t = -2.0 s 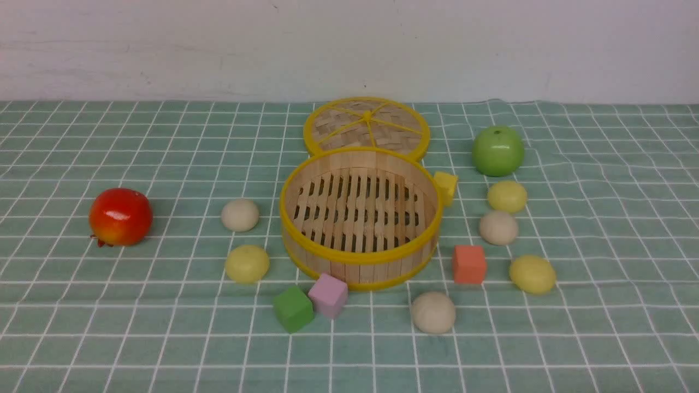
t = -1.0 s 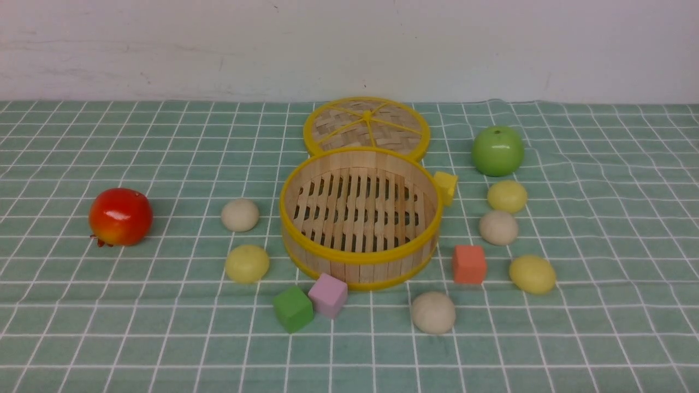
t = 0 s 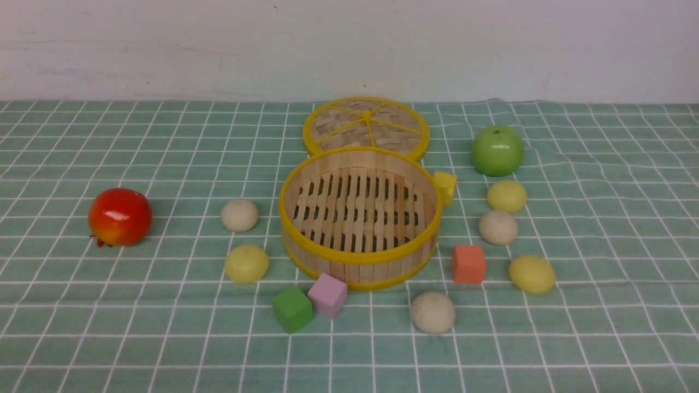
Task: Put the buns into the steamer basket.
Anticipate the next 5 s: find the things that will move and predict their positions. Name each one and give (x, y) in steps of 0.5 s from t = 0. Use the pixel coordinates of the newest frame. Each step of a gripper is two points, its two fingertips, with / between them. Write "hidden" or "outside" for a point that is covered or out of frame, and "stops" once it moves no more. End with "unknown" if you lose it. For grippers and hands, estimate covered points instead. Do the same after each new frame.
yellow bun: (247, 264) (247, 264) (247, 264) (247, 264) (247, 264) (247, 265) (247, 267) (245, 262) (252, 227) (298, 192) (330, 224)
robot's left gripper: outside outside (44, 299)/(71, 288) (136, 281)/(162, 275) (212, 214)/(235, 212) (234, 237)/(255, 240) (242, 252)/(262, 255) (250, 263)/(250, 263) (241, 207)/(241, 207) (313, 168)/(313, 168) (338, 214)/(338, 214)

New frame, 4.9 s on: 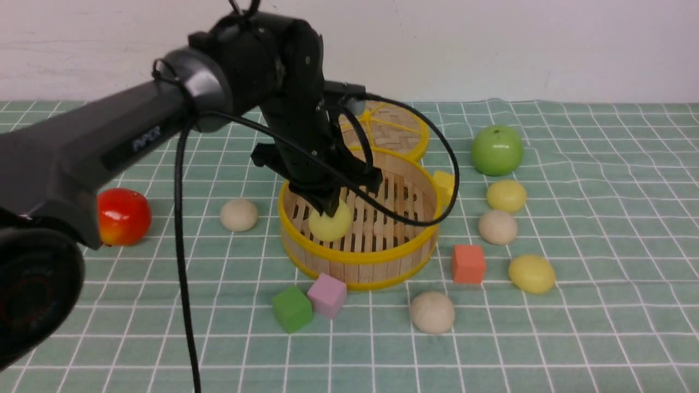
yellow bun: (330, 221) (329, 235) (329, 241) stops
white bun: (240, 214) (240, 214) (240, 214) (240, 214) (240, 214) (240, 214) (240, 215) (245, 203) (284, 165) (321, 191) (313, 206)
robot's left gripper: (337, 204)/(338, 204) (335, 216)/(342, 216) (319, 210)/(351, 212) (209, 136)/(240, 135) (224, 178)/(250, 179) (230, 193)/(255, 194) (237, 205)/(253, 206) (238, 188)/(238, 188) (295, 142)/(296, 141) (326, 175)/(326, 175) (312, 198)/(315, 198)

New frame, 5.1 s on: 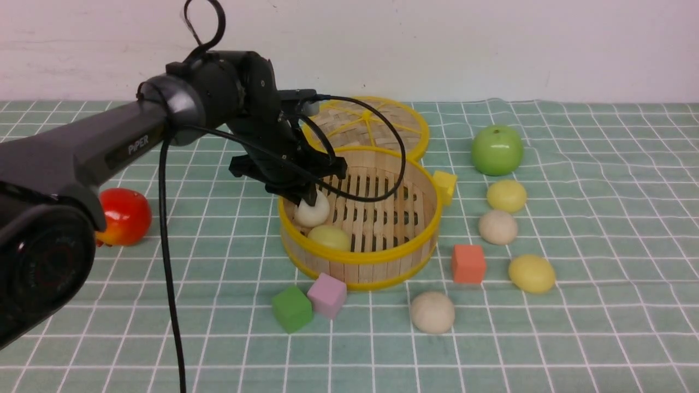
robot's left gripper: (310, 198)/(317, 197) (287, 159)/(322, 156) (173, 5)/(203, 2) outside outside outside outside outside stops

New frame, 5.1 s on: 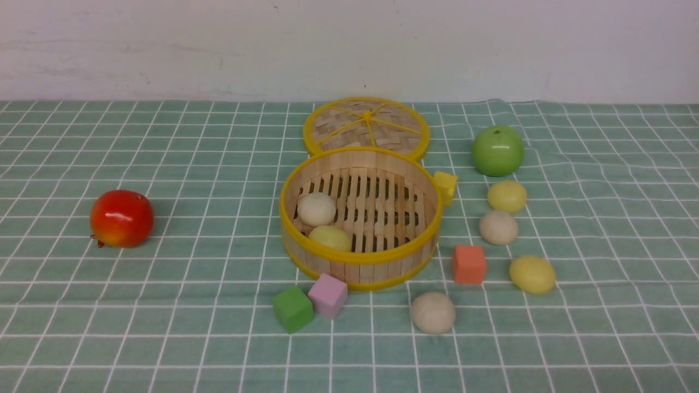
yellow bun: (532, 274) (532, 274) (532, 274) (532, 274) (532, 274) (532, 276) (533, 276) (505, 210) (423, 199) (377, 233) (376, 234)
robot's right gripper: outside outside outside (658, 302)/(685, 304) (523, 261)/(542, 257) (524, 261)/(542, 257) (532, 266)/(533, 266) (517, 201)/(518, 201) (416, 179)/(417, 179) (368, 226)/(371, 225) (363, 226)/(387, 219)

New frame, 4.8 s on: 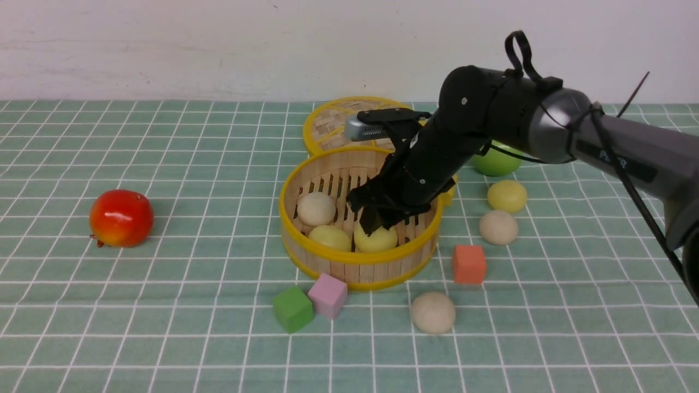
white bun: (434, 312) (434, 312) (434, 312) (434, 312) (434, 312) (435, 313) (436, 313) (435, 305) (431, 198) (417, 209) (411, 216)
robot's right gripper: (360, 228)/(378, 224) (403, 189)/(430, 183) (461, 192)/(490, 184) (448, 271)/(477, 263) (423, 291)/(451, 278) (419, 305)/(435, 298) (429, 306)/(433, 304) (429, 294)/(430, 293) (430, 186)/(432, 186) (412, 189)/(413, 188) (406, 209)/(414, 207)

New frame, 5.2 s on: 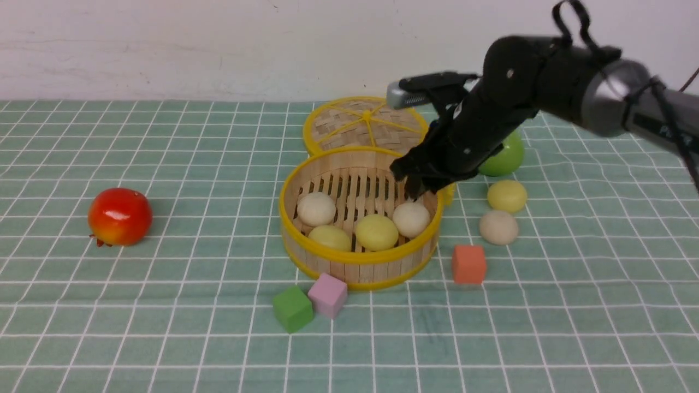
white bun: (498, 227) (498, 227) (498, 227) (498, 227) (498, 227) (499, 228) (499, 228) (419, 201) (341, 178) (349, 192) (357, 183)
robot's right gripper: (406, 195)/(424, 191) (507, 181)/(526, 176) (513, 196)/(531, 191) (507, 202)/(525, 198) (500, 191)/(518, 187) (487, 223)/(504, 220) (494, 225)/(498, 224) (467, 177)/(469, 177) (340, 178)/(342, 178) (351, 185)/(352, 184) (356, 175)/(358, 175)

